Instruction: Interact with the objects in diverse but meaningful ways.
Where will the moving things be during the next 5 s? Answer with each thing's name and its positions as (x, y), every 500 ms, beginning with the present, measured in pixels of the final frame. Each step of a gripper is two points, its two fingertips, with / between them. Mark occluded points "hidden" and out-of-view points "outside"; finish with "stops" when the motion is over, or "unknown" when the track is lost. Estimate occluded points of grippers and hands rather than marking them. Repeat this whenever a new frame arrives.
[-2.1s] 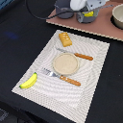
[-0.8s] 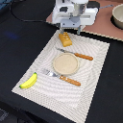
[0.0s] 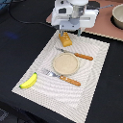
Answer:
toy bread loaf: (65, 39) (65, 39) (66, 39) (66, 39) (67, 39) (73, 24) (75, 17) (75, 20) (73, 32) (69, 47) (64, 64)
gripper: (64, 33)/(79, 33) (62, 38)/(76, 38) (60, 38)/(74, 39) (63, 38)/(72, 38) (64, 38)/(72, 38) (69, 24)/(79, 23) (70, 12)/(81, 11) (69, 19)/(80, 17) (66, 30)/(78, 27) (62, 46)/(74, 43) (57, 62)/(69, 57)

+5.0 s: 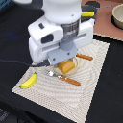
toy bread loaf: (64, 64) (59, 73) (54, 82) (51, 89) (51, 89) stops
gripper: (57, 62)/(69, 57) (50, 75)/(62, 71) (45, 85)/(57, 81) (44, 89)/(56, 85) (42, 91)/(60, 82) (48, 88)/(67, 78) (51, 77)/(72, 66) (55, 72)/(76, 61) (54, 69)/(71, 56) (45, 68)/(61, 56) (33, 73)/(50, 63)

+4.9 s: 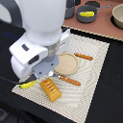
yellow toy banana: (29, 82) (29, 82) (29, 82) (29, 82) (29, 82) (29, 82) (29, 82) (29, 83) (29, 83) (34, 72) (39, 60)
gripper: (36, 72)/(52, 61) (24, 77)/(43, 70) (17, 78)/(37, 77) (16, 77)/(36, 79) (18, 77)/(37, 80) (20, 79)/(39, 82) (21, 79)/(39, 82) (28, 80)/(32, 81) (29, 80)/(32, 81) (34, 69)/(38, 70) (36, 57)/(41, 57)

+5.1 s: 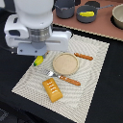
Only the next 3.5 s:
yellow toy banana: (40, 57) (49, 48) (58, 39) (65, 35) (70, 36) (72, 38) (73, 39) (74, 41)
gripper: (38, 55)/(42, 55) (48, 44)/(52, 44) (58, 36)/(61, 35) (65, 30)/(69, 29) (69, 33)/(72, 33) (73, 39)/(75, 38) (75, 35)/(85, 32) (78, 22)/(92, 16)

